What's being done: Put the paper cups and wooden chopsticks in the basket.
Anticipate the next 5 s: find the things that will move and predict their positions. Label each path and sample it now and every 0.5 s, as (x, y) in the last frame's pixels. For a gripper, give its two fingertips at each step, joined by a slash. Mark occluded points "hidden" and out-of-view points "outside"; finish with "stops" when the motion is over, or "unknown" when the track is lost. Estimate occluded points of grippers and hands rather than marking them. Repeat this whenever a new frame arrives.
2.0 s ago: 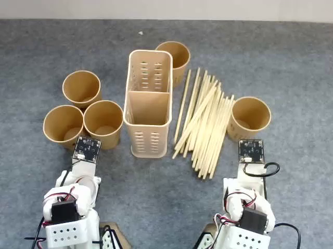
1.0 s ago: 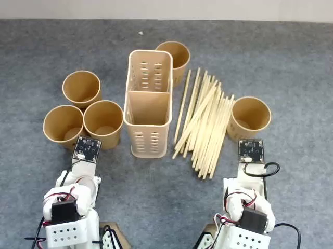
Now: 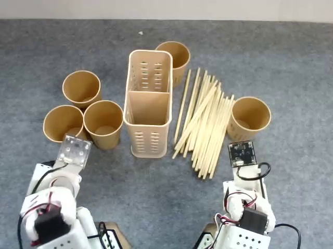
brown paper cup: (66, 128) (66, 128) (66, 128) (66, 128) (66, 128) (67, 128) (65, 129) (10, 76) (140, 64) (143, 68) (145, 71)
brown paper cup: (249, 119) (249, 119) (249, 119) (248, 120) (244, 122) (239, 125) (239, 130) (268, 87) (238, 104) (222, 86) (206, 68)
left gripper: (71, 166)/(50, 162) (51, 147)/(27, 141) (31, 107)/(2, 102) (27, 110)/(2, 109) (39, 118)/(15, 115) (51, 126)/(27, 121) (51, 128)/(45, 126) (0, 86)/(0, 84) (123, 66)/(117, 65) (106, 59)/(90, 58) (89, 52)/(63, 51)
right gripper: (240, 169)/(248, 169) (246, 158)/(259, 157) (256, 123)/(281, 124) (254, 109)/(280, 113) (251, 117)/(274, 119) (247, 124)/(269, 126) (249, 129)/(257, 130) (280, 84)/(287, 86) (253, 99)/(260, 100) (239, 83)/(246, 83) (226, 68)/(233, 67)

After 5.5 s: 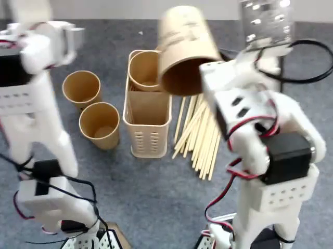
brown paper cup: (189, 51) (153, 82) (157, 80) (154, 77) (151, 73) stops
brown paper cup: (83, 92) (83, 92) (83, 92) (83, 92) (83, 92) (81, 92) (79, 91) (78, 90) (78, 90) (73, 87) (53, 31)
left gripper: (72, 44)/(36, 44) (11, 70)/(0, 77) (18, 75)/(0, 83) (35, 78)/(13, 85) (52, 80)/(27, 86) (63, 84)/(41, 88) (68, 88)/(56, 90) (70, 90)/(63, 91) (70, 90)/(63, 91) (65, 85)/(60, 86) (38, 40)/(33, 42)
right gripper: (212, 53)/(220, 50) (168, 76)/(174, 74) (166, 76)/(173, 73) (168, 72)/(185, 68) (171, 68)/(198, 62) (180, 66)/(210, 62) (195, 66)/(222, 65) (198, 65)/(222, 68) (195, 65)/(219, 70) (220, 70)/(241, 73) (241, 72)/(263, 75)

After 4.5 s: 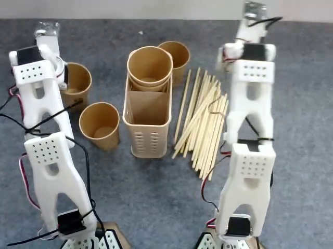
brown paper cup: (73, 87) (53, 31) (131, 51) (146, 53) (151, 63) (150, 63) stops
brown paper cup: (100, 126) (100, 126) (100, 126) (100, 126) (100, 126) (100, 126) (100, 126) (100, 101) (100, 39) (142, 47) (155, 55)
left gripper: (65, 85)/(60, 86) (38, 40)/(33, 42) (112, 52)/(106, 51) (131, 56)/(125, 54) (146, 65)/(112, 58) (99, 70)/(60, 67) (95, 111)/(65, 109) (90, 99)/(72, 96) (76, 31)/(65, 27) (125, 48)/(118, 46) (145, 58)/(116, 53)
right gripper: (220, 70)/(241, 73) (241, 72)/(263, 75) (236, 101)/(261, 102) (227, 134)/(250, 134) (219, 149)/(239, 148) (215, 153)/(236, 151) (215, 153)/(236, 151) (215, 153)/(236, 151) (214, 153)/(235, 151) stops

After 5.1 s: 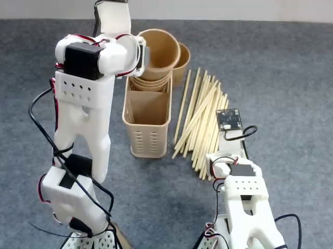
brown paper cup: (151, 66) (156, 67) (156, 68) (149, 68) (144, 68) (150, 69) stops
brown paper cup: (156, 56) (159, 61) (157, 64) (149, 64) (144, 65) (150, 65) stops
wooden chopstick: (216, 134) (216, 134) (216, 134) (216, 134) (216, 134) (216, 134) (216, 134) (216, 134) (226, 135) (233, 136) (233, 133)
wooden chopstick: (219, 140) (219, 140) (219, 140) (219, 140) (219, 140) (219, 140) (219, 140) (219, 140) (226, 142) (232, 144) (234, 143)
wooden chopstick: (214, 139) (214, 139) (214, 139) (214, 139) (214, 139) (214, 139) (214, 139) (214, 139) (223, 141) (230, 142) (233, 134)
left gripper: (147, 58)/(112, 53) (139, 69)/(113, 65) (134, 66)/(110, 64) (134, 53)/(107, 50) (130, 62)/(115, 60) (108, 48)/(89, 47) (89, 107)/(74, 109) (97, 126)/(82, 128) stops
right gripper: (212, 153)/(233, 151) (212, 153)/(233, 151) (212, 153)/(233, 151) (212, 153)/(233, 151) (212, 153)/(233, 151) (212, 153)/(233, 150) (210, 149)/(231, 147) (199, 140)/(220, 139) (211, 135)/(232, 136) (222, 132)/(241, 134) (228, 135)/(241, 136)

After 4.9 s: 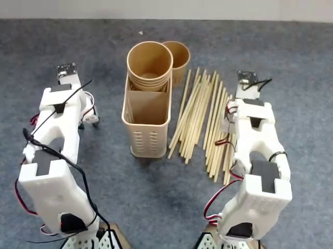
wooden chopstick: (233, 135) (235, 123) (238, 95) (232, 43) (212, 32) (183, 27) (177, 72) (160, 62) (155, 76) (155, 99) (155, 122)
wooden chopstick: (234, 143) (236, 140) (241, 130) (241, 127) hidden (241, 127) hidden (240, 127) stops
wooden chopstick: (232, 140) (236, 113) (239, 107) (237, 117) hidden hidden hidden (237, 118) (234, 119) (231, 121) (228, 123)
right gripper: (226, 135)/(241, 136) (233, 130)/(238, 131) (235, 102)/(240, 102) (229, 52)/(234, 52) (208, 32)/(215, 32) (178, 22)/(186, 21) (174, 78)/(182, 76) (155, 62)/(164, 60) (169, 75)/(182, 73) (194, 100)/(210, 97) (218, 125)/(239, 122)

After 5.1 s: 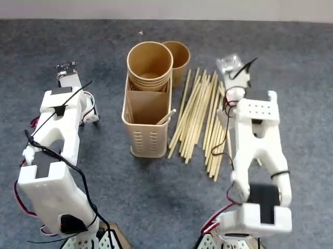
wooden chopstick: (240, 127) (238, 123) (234, 126) (231, 71) (208, 53) (189, 84) (171, 74) (158, 75) (158, 91) (158, 99) (158, 106)
wooden chopstick: (228, 123) (228, 123) (233, 121) (231, 66) (209, 47) (190, 76) (172, 65) (158, 63) (156, 85) (154, 108) (152, 126)
right gripper: (223, 130)/(245, 127) (228, 138)/(243, 134) (234, 137)/(239, 136) (229, 73)/(236, 72) (203, 49)/(213, 47) (183, 87)/(194, 85) (166, 75)/(176, 73) (152, 74)/(162, 70) (167, 101)/(179, 97) (191, 123)/(207, 121) (211, 141)/(230, 140)

